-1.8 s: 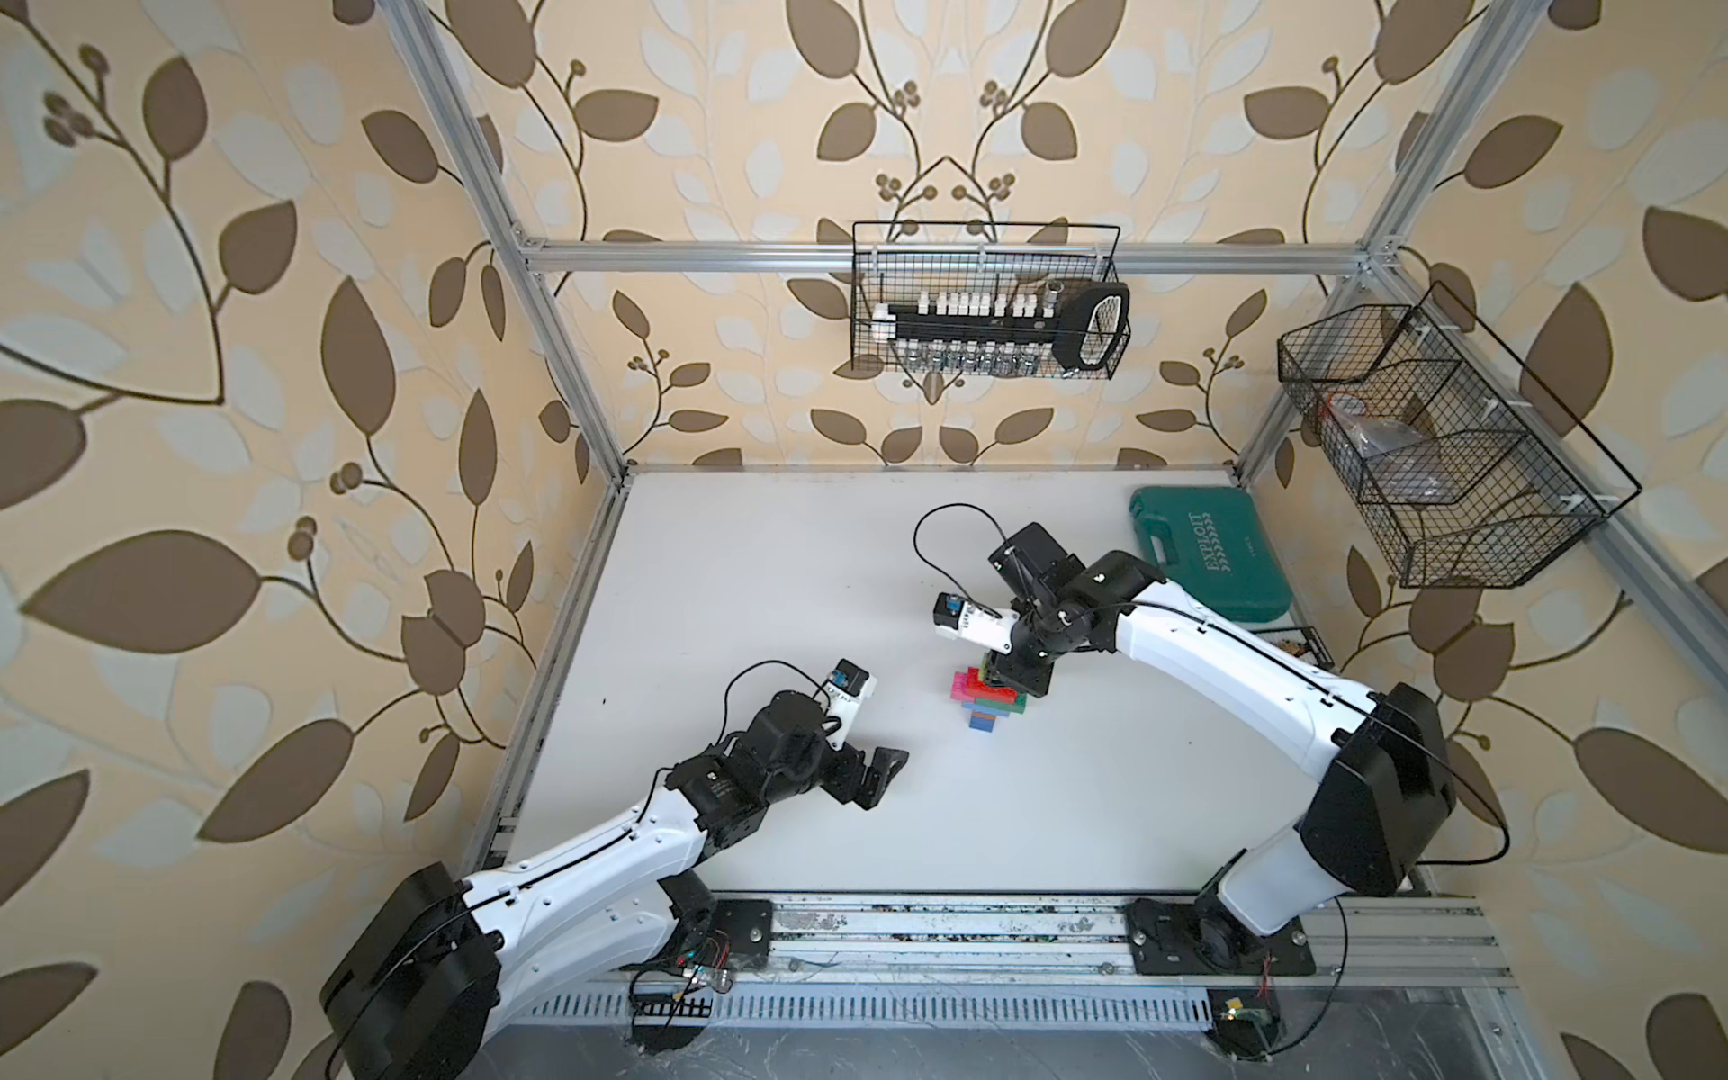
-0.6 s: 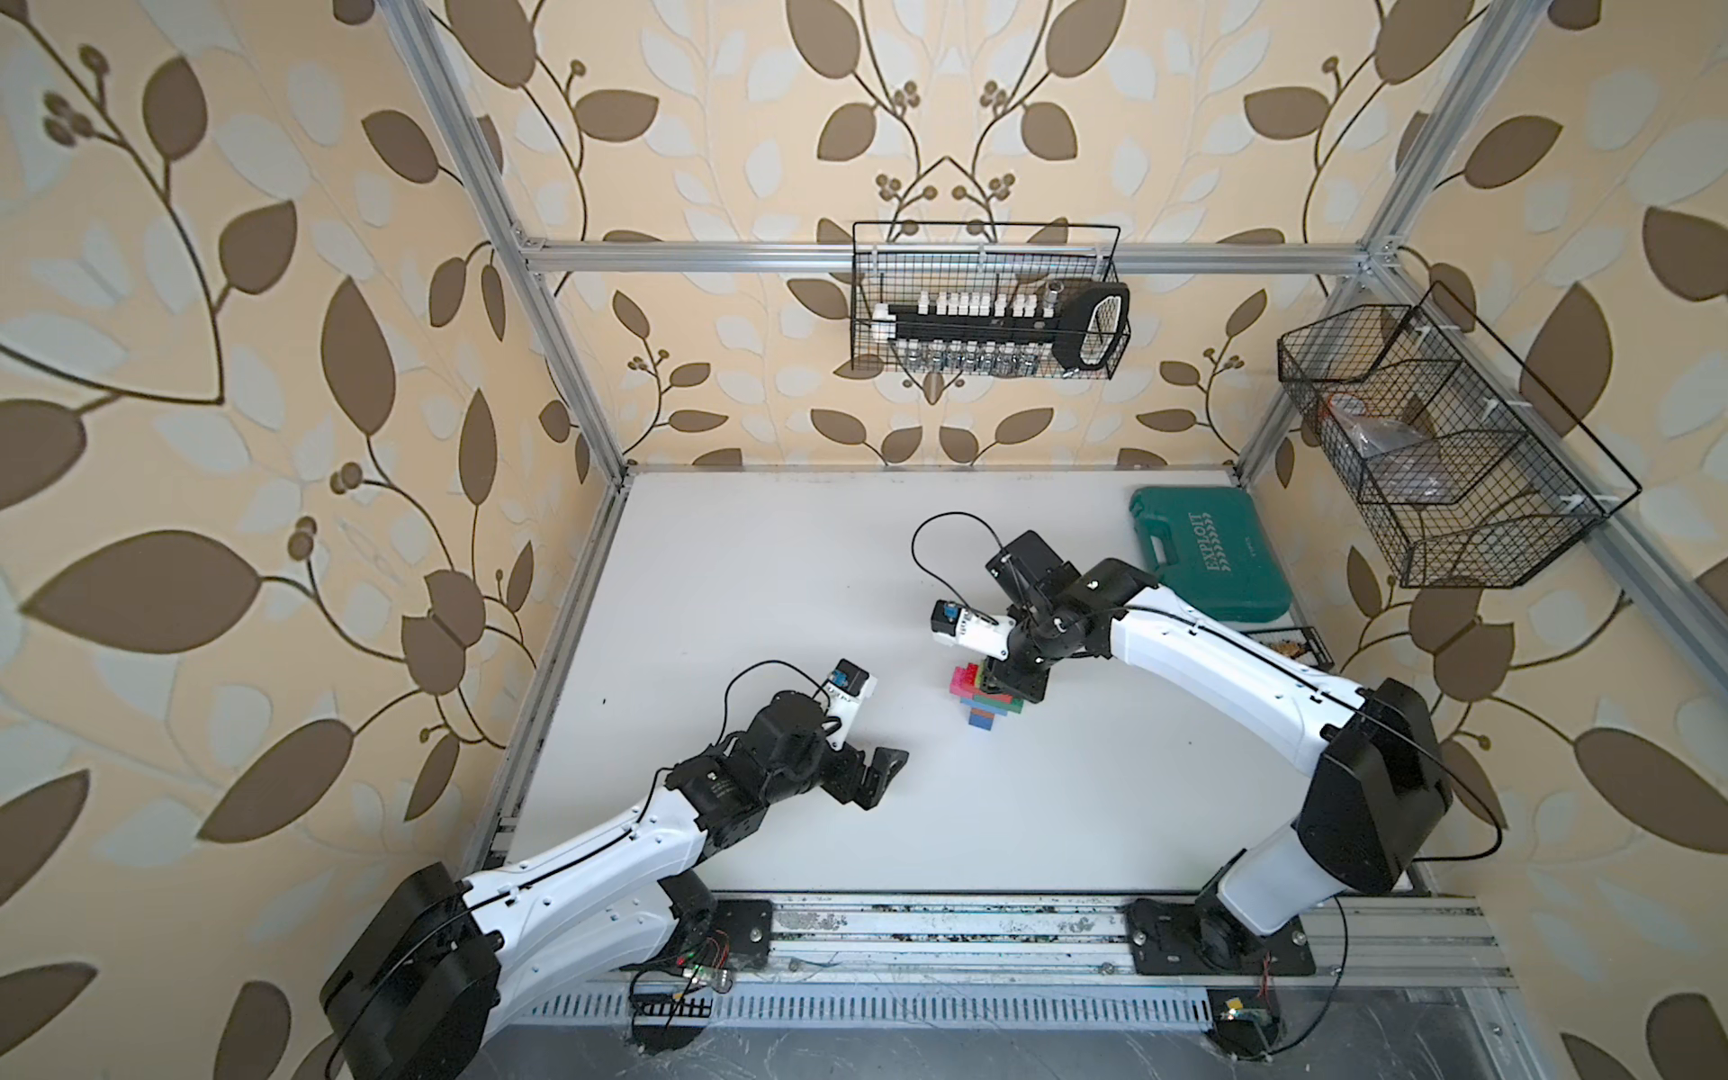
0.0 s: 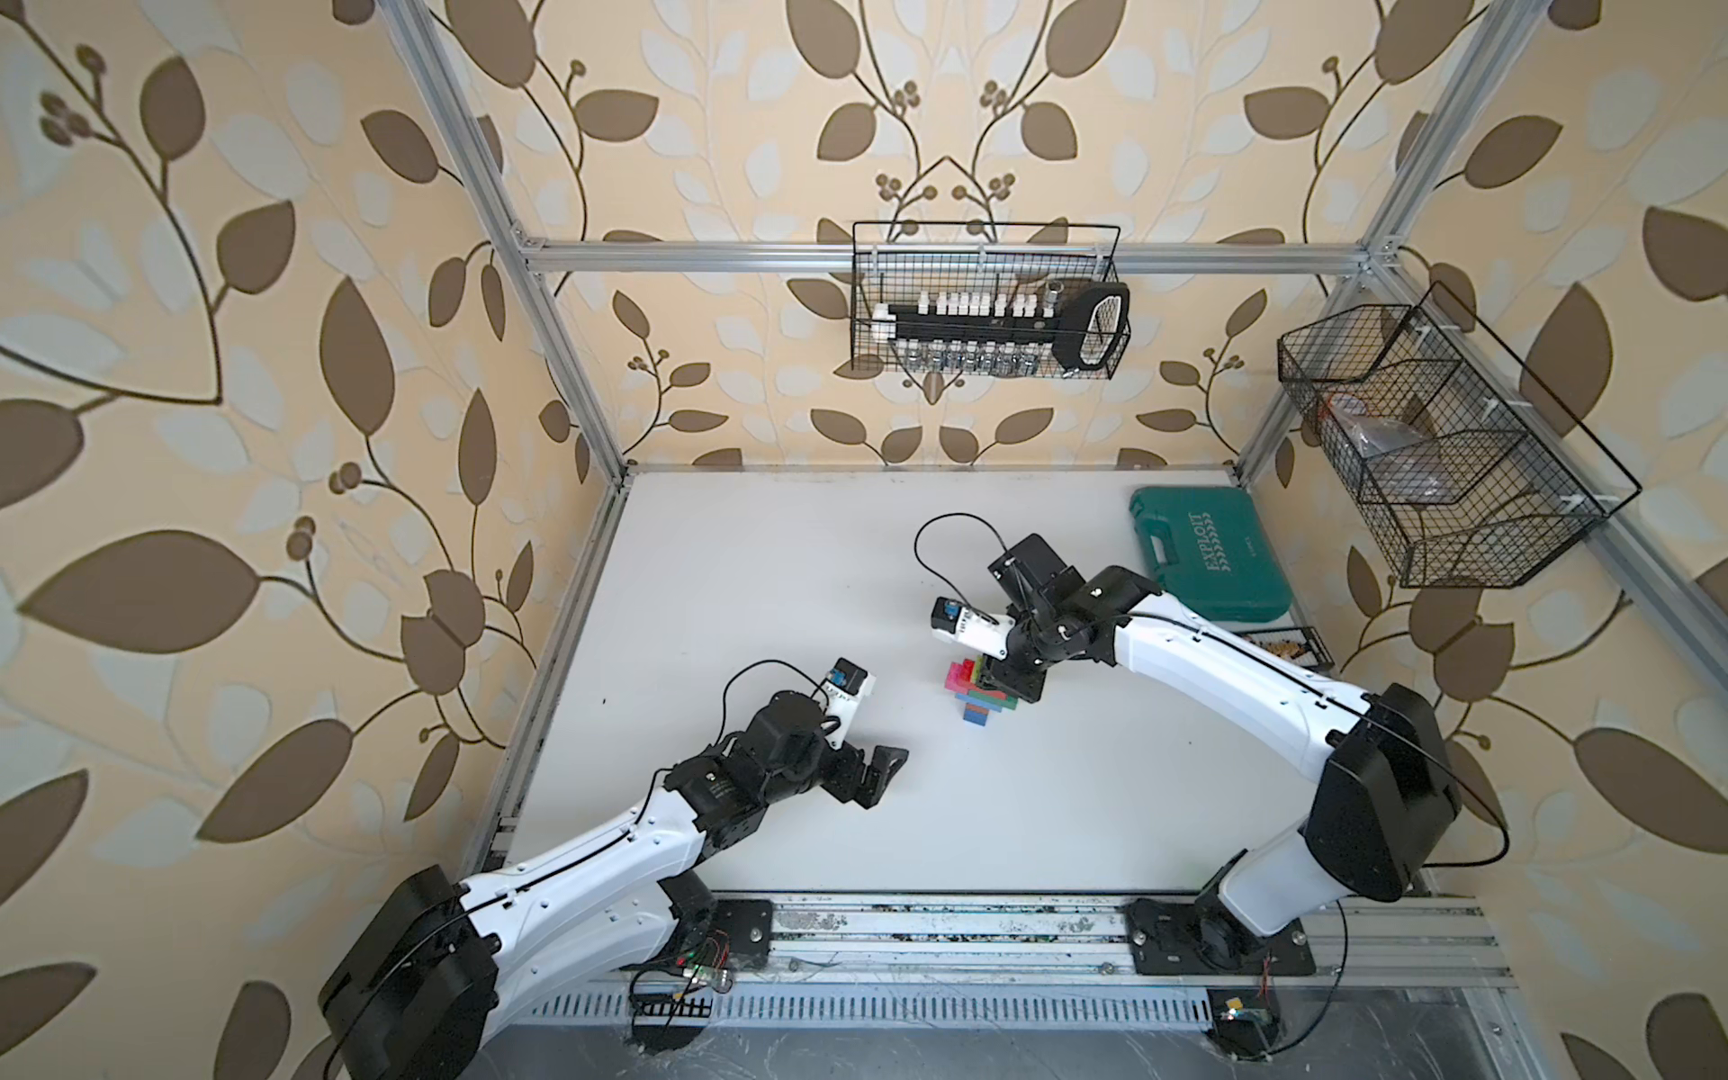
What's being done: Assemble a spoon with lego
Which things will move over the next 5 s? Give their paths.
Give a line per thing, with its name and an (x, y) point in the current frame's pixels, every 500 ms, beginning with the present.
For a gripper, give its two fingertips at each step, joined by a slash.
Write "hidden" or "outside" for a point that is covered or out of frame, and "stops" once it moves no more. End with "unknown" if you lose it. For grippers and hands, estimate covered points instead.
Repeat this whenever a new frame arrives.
lime green lego brick: (988, 680) (991, 683) (990, 678) (988, 672) (988, 672) (988, 674) (983, 672) (974, 663) (963, 657) stops
multicolored lego assembly: (980, 691) (983, 691) (981, 691) (980, 691) (980, 691) (982, 691) (978, 686) (968, 677) (957, 671) stops
robot's right gripper: (981, 683)/(986, 665) (987, 688)/(993, 670) (978, 682)/(983, 663) (981, 680)/(987, 662) (982, 681)/(988, 663) (982, 682)/(988, 664) (979, 677)/(984, 659) (969, 671)/(976, 654) (958, 663)/(964, 647) (931, 659)/(938, 644) (932, 667)/(939, 652)

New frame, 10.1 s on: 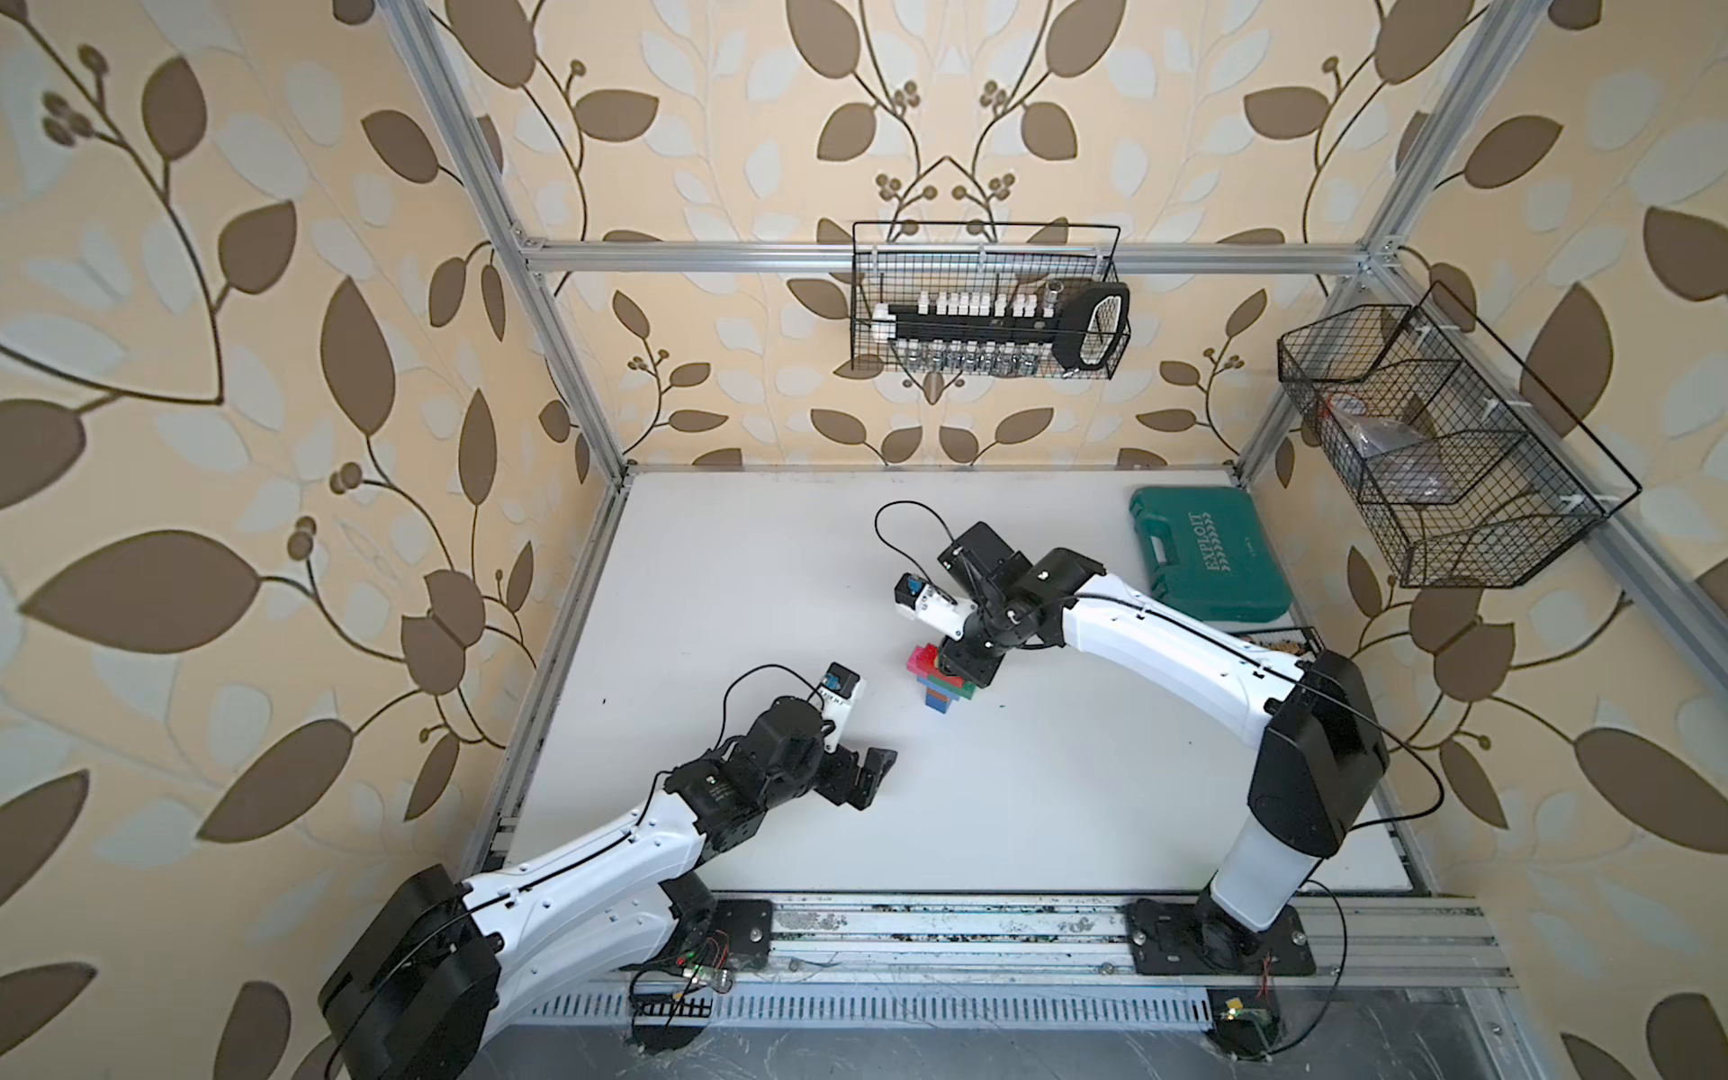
lime green lego brick: (948, 661) (948, 661) (948, 661) (945, 659) (942, 656) hidden hidden hidden hidden (1061, 672) (1061, 672)
robot's right gripper: (944, 668)/(953, 652) (943, 667)/(952, 651) (943, 666)/(952, 650) (940, 664)/(949, 649) (938, 661)/(946, 645) (937, 661)/(946, 646) (948, 666)/(956, 650) (948, 662)/(956, 646) (978, 638)/(988, 623) (1057, 672)/(1072, 665) (1049, 673)/(1078, 660)

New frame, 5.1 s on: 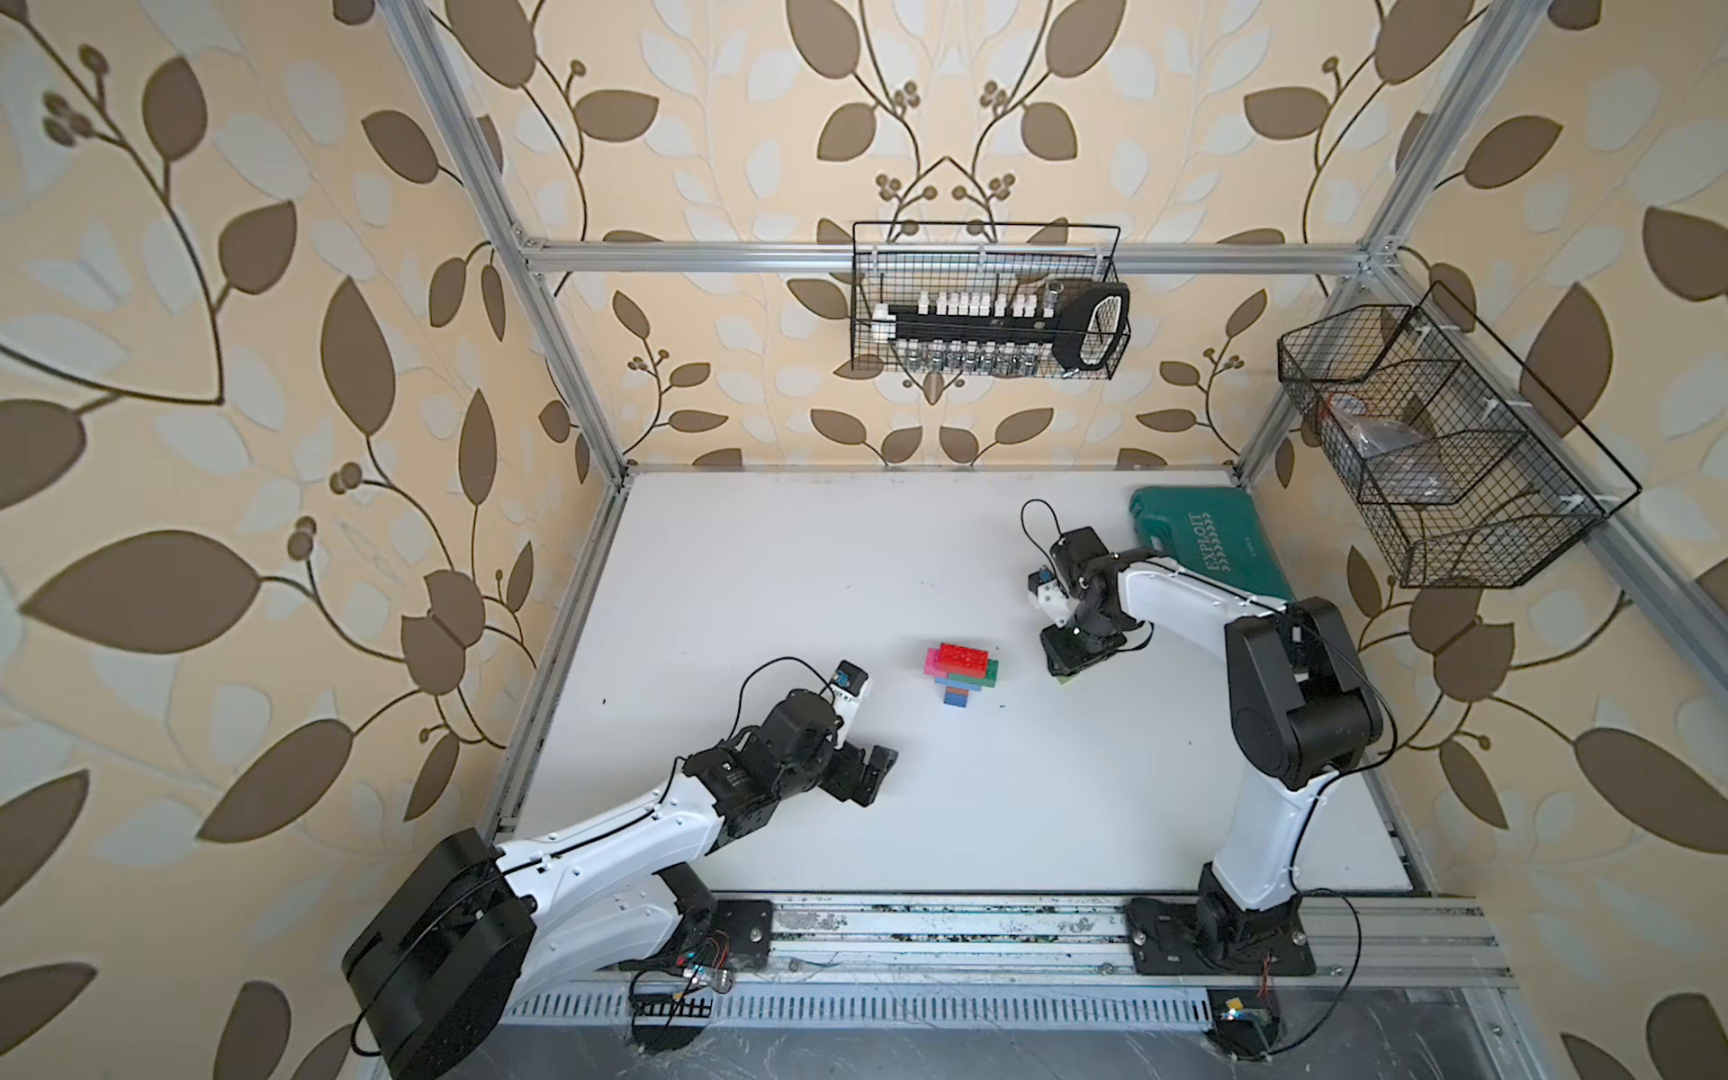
lime green lego brick: (1061, 672) (1059, 656) (994, 651) (966, 661) stops
robot's right gripper: (1053, 671)/(1075, 660) (1055, 663)/(1069, 655) (977, 609)/(982, 591) (964, 665)/(964, 648) (957, 653)/(958, 635) stops

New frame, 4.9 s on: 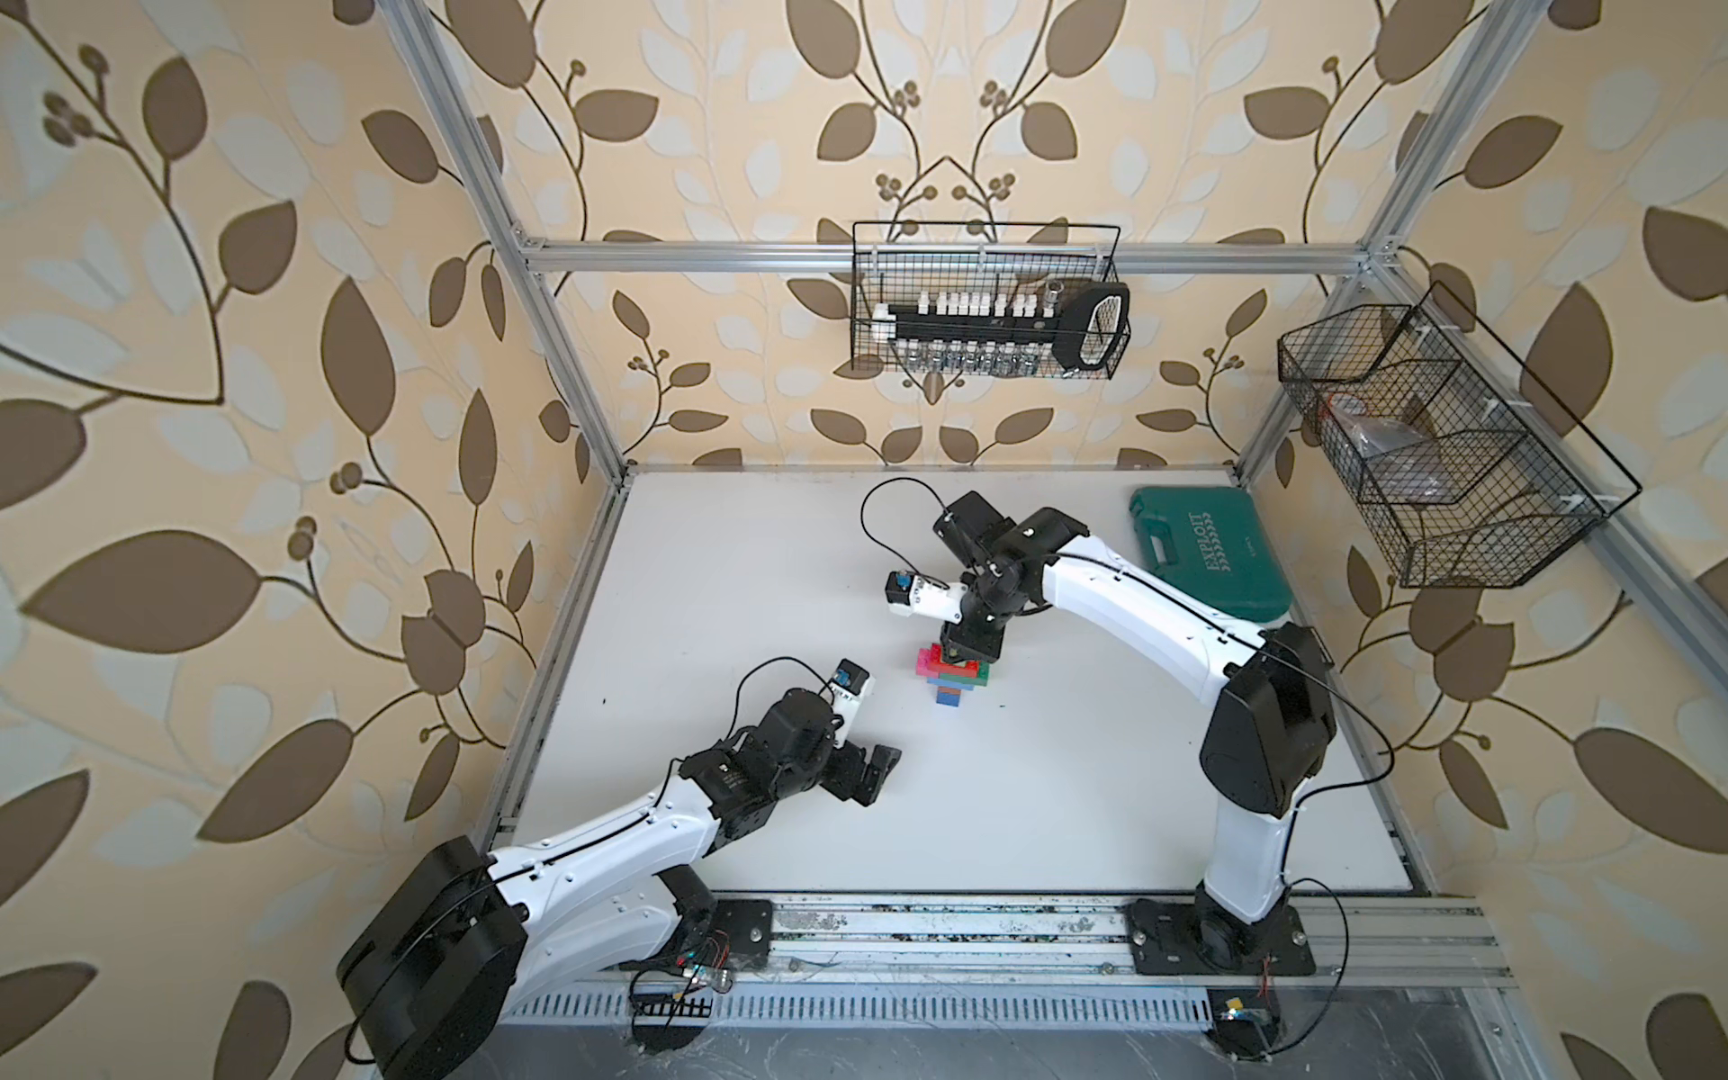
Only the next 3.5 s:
lime green lego brick: (956, 653) (956, 656) (954, 660) (961, 657) (964, 633) (972, 605) stops
robot's left gripper: (840, 720)/(897, 755) (840, 722)/(896, 756) (840, 708)/(896, 739) (841, 704)/(897, 737) (842, 700)/(898, 732) (802, 648)/(864, 670) (658, 646)/(726, 633) (667, 640)/(733, 631)
robot's right gripper: (949, 661)/(953, 645) (948, 664)/(949, 647) (954, 681)/(956, 654) (962, 683)/(969, 647) (956, 646)/(969, 609) (1009, 620)/(1052, 578) (1118, 655)/(1185, 654) (1126, 614)/(1194, 619)

